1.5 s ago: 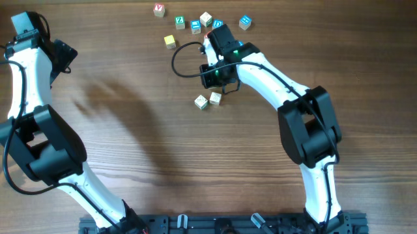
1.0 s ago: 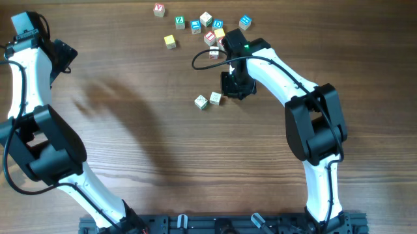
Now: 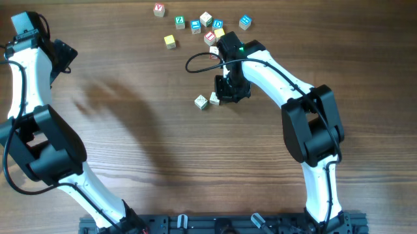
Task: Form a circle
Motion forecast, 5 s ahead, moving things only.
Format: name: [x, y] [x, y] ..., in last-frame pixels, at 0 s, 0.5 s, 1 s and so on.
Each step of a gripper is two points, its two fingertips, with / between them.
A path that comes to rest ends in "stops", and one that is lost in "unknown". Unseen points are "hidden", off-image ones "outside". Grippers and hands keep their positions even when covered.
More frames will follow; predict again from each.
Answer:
robot's right gripper: [222, 101]/[224, 101] [224, 100]/[226, 100] [222, 90]/[223, 90] [219, 92]/[220, 92] [222, 91]/[224, 91] [225, 87]/[234, 86] [226, 82]/[235, 82] [232, 36]/[236, 37] [217, 37]/[250, 39] stops

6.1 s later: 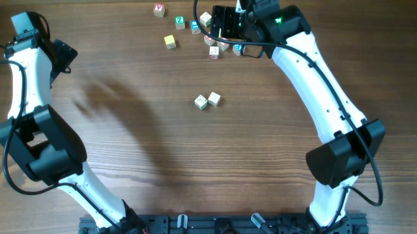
robot's right gripper: [213, 20]/[242, 23] outside [211, 7]/[225, 6] [203, 36]/[228, 33] [202, 36]/[228, 33] [203, 33]/[225, 30] [203, 29]/[226, 25] [205, 33]/[226, 30] [203, 52]/[220, 51] [210, 50]/[220, 49] [213, 50]/[219, 49]

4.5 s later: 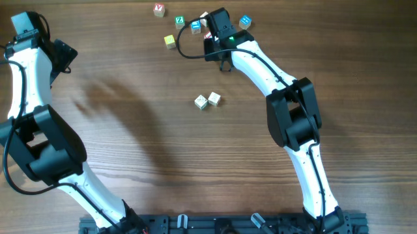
white block with red letter A: hidden hidden [231, 62] [234, 86] [238, 97] [240, 90] [241, 86] [243, 84] [243, 84] stops
robot's right gripper: [210, 50]/[220, 49] [213, 50]/[219, 49] [226, 44]/[234, 43] [229, 81]/[237, 80] [235, 93]/[243, 93] [235, 84]/[243, 84] [239, 77]/[246, 78] [240, 80]/[251, 80] stops

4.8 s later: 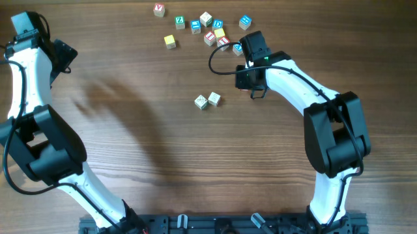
white block with red letter A: [244, 85] [249, 86] [253, 86] [220, 127] hidden hidden hidden hidden hidden hidden hidden
robot's right gripper: [242, 82]/[249, 82] [243, 83]/[250, 84] [251, 82]/[259, 83] [220, 122]/[227, 123] [207, 125]/[214, 126] [211, 115]/[219, 116] [214, 114]/[222, 115] stops

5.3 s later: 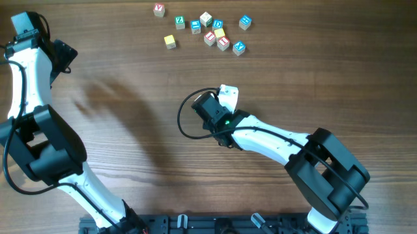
robot's right gripper: [215, 113]/[225, 115] [214, 112]/[223, 113] [216, 111]/[224, 112] [214, 113]/[223, 114] [215, 112]/[224, 114] [212, 111]/[227, 114] [215, 111]/[223, 112] [215, 111]/[224, 113] [209, 107]/[223, 109] [232, 34]/[246, 39] [198, 102]/[199, 102]

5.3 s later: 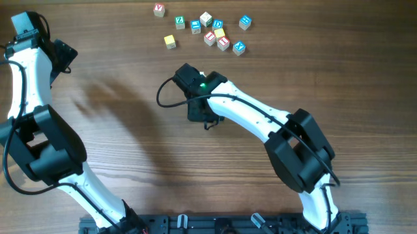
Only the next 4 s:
robot's right gripper: [205, 116]/[205, 116] [208, 109]/[208, 109] [212, 111]/[212, 111] [211, 109]/[211, 109] [212, 108]/[212, 108] [209, 108]/[210, 108] [210, 101]/[232, 101] [209, 101]/[234, 104] [216, 111]/[230, 114]

